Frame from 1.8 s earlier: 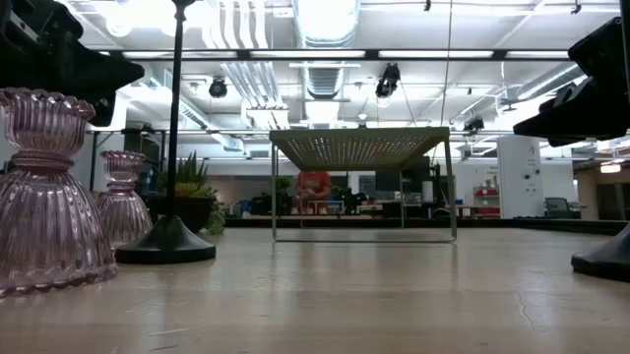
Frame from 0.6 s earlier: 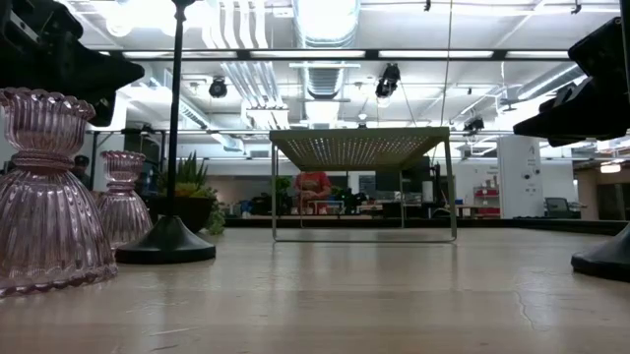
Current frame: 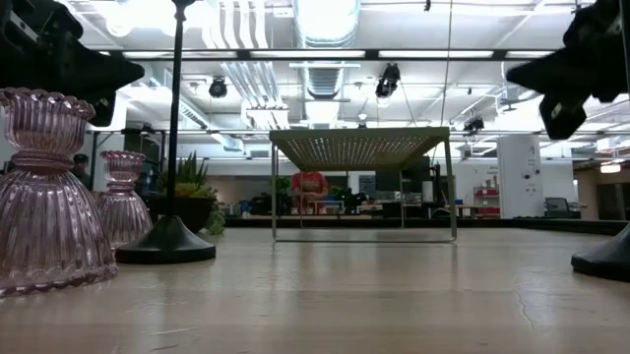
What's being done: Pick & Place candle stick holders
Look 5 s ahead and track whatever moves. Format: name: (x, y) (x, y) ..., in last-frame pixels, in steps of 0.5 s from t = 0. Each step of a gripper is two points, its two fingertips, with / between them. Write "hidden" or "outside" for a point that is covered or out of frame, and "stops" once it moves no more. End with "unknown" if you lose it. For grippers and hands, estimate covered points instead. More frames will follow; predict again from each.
short black candlestick holder: (626, 143) (626, 143) (626, 143) (626, 143) (626, 143) (628, 137) (591, 100) (521, 62) (446, 26) (423, 52) (400, 78)
robot's right gripper: (505, 75)/(505, 75) (535, 34)/(535, 35) (610, 10)/(572, 41) outside/(602, 52) outside/(584, 49) (616, 9)/(599, 20) outside outside outside (394, 8)/(394, 9) (378, 57)/(379, 58)

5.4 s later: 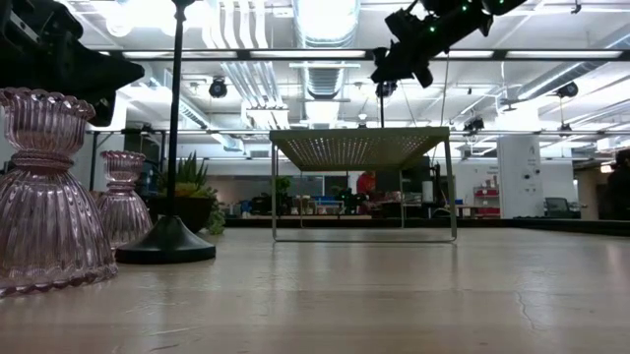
robot's right gripper: (372, 78)/(372, 79) (377, 85)/(378, 86) (376, 87)/(377, 88) (375, 87)/(376, 88) (373, 83)/(374, 84) (376, 89)/(376, 90) (376, 91)/(378, 93) (382, 91)/(388, 97) (420, 87)/(425, 96) (502, 44)/(486, 73) outside/(565, 38)

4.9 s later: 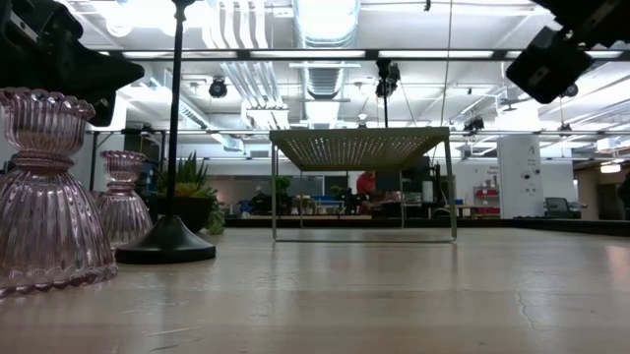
medium black candlestick holder: hidden hidden hidden hidden hidden hidden (567, 21) (413, 25) (401, 53) (388, 82) (389, 88)
robot's right gripper: outside/(556, 46) outside/(600, 39) outside outside outside outside outside outside (386, 36)/(387, 36) (380, 63)/(380, 63) (379, 75)/(380, 75)

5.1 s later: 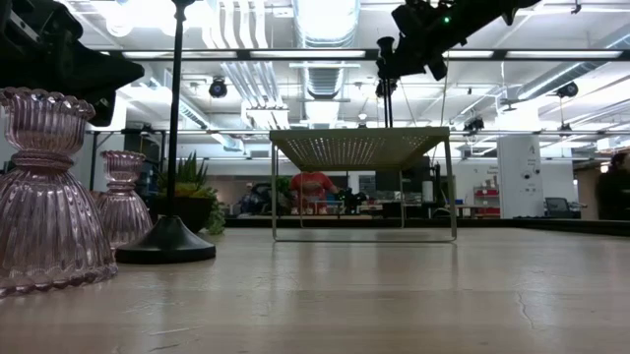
tall black candlestick holder: (172, 126) (172, 126) (172, 126) (172, 126) (172, 126) (172, 126) (172, 126) (172, 126) (172, 126) (177, 115) (182, 105)
robot's right gripper: (380, 76)/(380, 76) (382, 80)/(383, 81) (380, 80)/(385, 83) (396, 85)/(404, 91) (413, 82)/(418, 91) (418, 20)/(407, 40) (337, 10)/(329, 38) (246, 24)/(251, 53) (187, 31)/(201, 58) (172, 28)/(184, 47) (175, 32)/(176, 34)

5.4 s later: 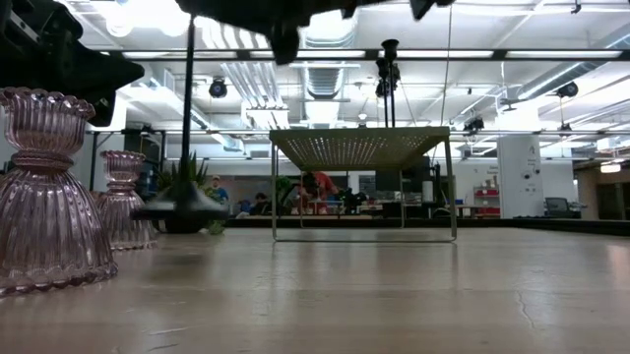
tall black candlestick holder: (186, 96) (274, 68) (362, 40) (387, 45) (395, 58) (400, 66) stops
robot's right gripper: (194, 2)/(194, 3) outside outside (398, 15)/(398, 16) (392, 34)/(392, 34) (392, 34)/(393, 36) (392, 38)/(395, 41) (415, 55)/(422, 63) (450, 46)/(450, 56) (482, 46)/(482, 46) (507, 43)/(507, 43)

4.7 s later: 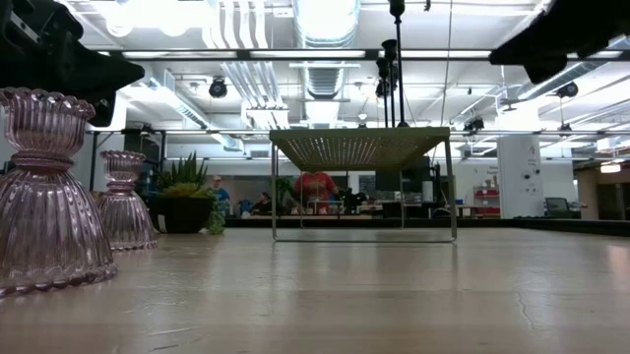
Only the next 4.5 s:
robot's left gripper: (141, 80)/(141, 79) (141, 80)/(141, 79) (141, 80)/(141, 79) (141, 80)/(141, 80) (141, 80)/(141, 80) (141, 80)/(141, 80) (141, 29)/(141, 29) (149, 31)/(147, 28) (171, 32)/outside (138, 72)/(92, 24)
robot's right gripper: (491, 60)/(491, 60) (518, 48)/(518, 48) (528, 75)/(528, 75) stops

